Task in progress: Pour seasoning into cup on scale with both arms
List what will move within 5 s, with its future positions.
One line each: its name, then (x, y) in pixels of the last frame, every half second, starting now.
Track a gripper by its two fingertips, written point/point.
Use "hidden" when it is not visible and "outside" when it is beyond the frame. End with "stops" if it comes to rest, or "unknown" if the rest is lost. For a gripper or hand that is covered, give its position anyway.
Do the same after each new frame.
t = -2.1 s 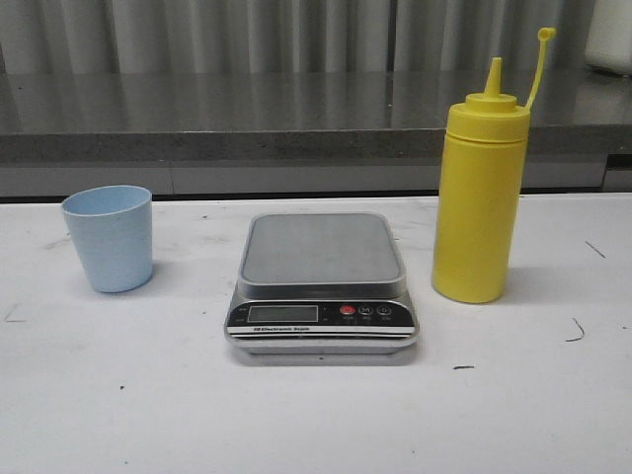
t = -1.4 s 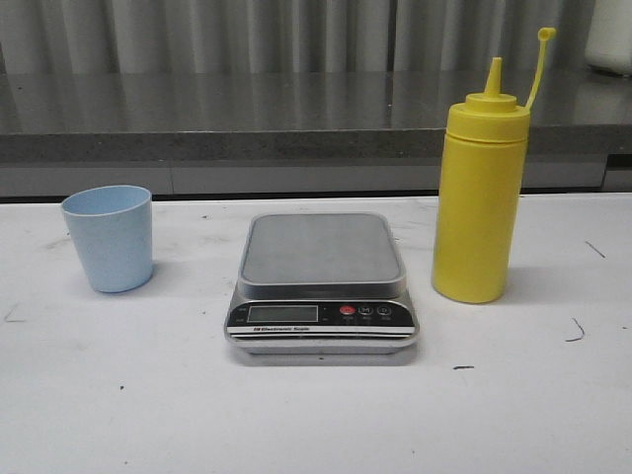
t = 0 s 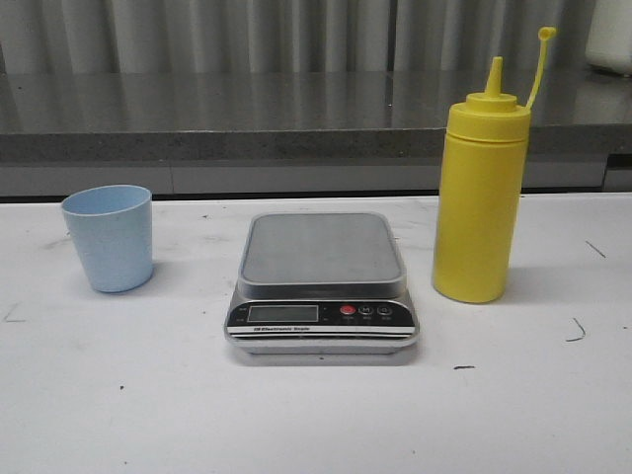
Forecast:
light blue cup: (110, 238) (110, 238) (110, 238) (110, 238) (110, 238) (186, 195) (266, 150) (306, 161) (306, 198) stops
robot's left gripper: outside outside outside/(6, 123) (43, 199)/(94, 200) (80, 230)/(103, 231) (104, 188)/(106, 188) (239, 106)/(241, 106) (282, 155)/(285, 155) (280, 186)/(282, 186) (262, 174)/(296, 175) (97, 11)/(138, 11)

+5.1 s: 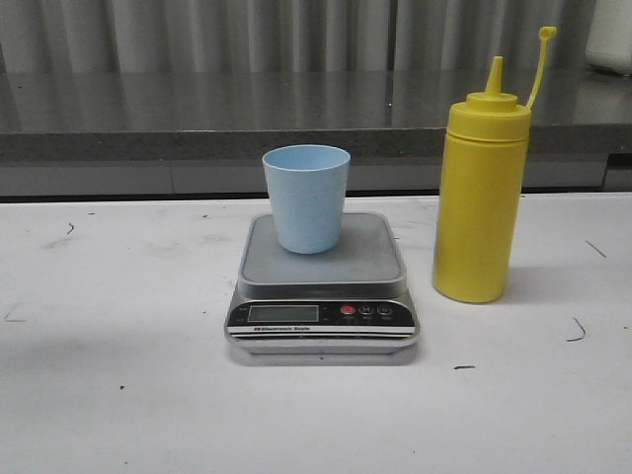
yellow squeeze bottle: (480, 193) (480, 193) (480, 193) (480, 193) (480, 193) (480, 193) (480, 193) (480, 191) (479, 190) (493, 177) (498, 119)
robot's right gripper: outside outside outside outside outside (525, 122)/(608, 108) (466, 220)/(537, 204) (438, 212)/(504, 200) (419, 206)/(480, 198) (429, 213)/(479, 204) (442, 137)/(482, 110)

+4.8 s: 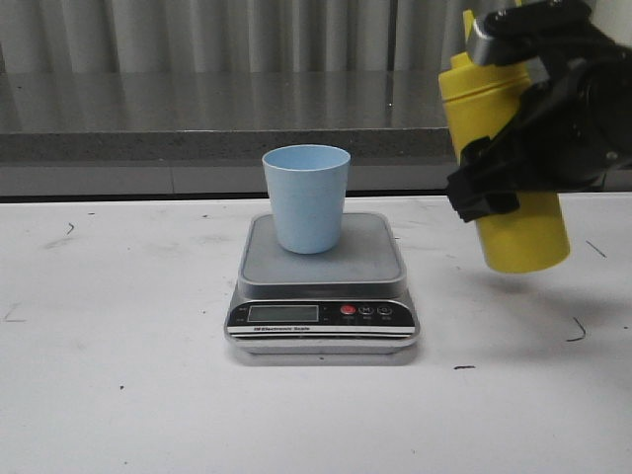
yellow squeeze bottle: (504, 158) (490, 63) (461, 82) (433, 56) (426, 48) (471, 42) (560, 42) (560, 96) (525, 141) (520, 166) (524, 173)
robot's right gripper: (446, 184)/(494, 165) (468, 105)/(484, 59) (462, 126)/(450, 76) (433, 54)/(406, 7) (427, 63)/(410, 11) (439, 84)/(469, 36) (494, 80)/(546, 53) (485, 126)/(532, 113) (465, 169)/(509, 157) (458, 189)/(501, 179) (466, 193)/(512, 185)

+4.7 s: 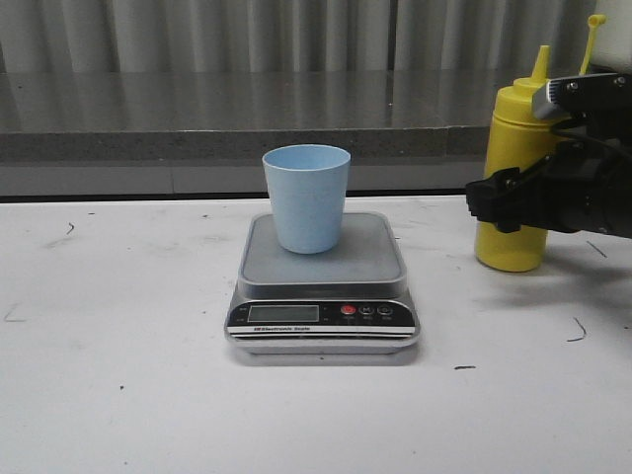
robot's right gripper: (464, 191)/(508, 183) (462, 193)/(516, 184) (499, 206)/(563, 196) (609, 208)/outside outside outside outside outside outside outside outside

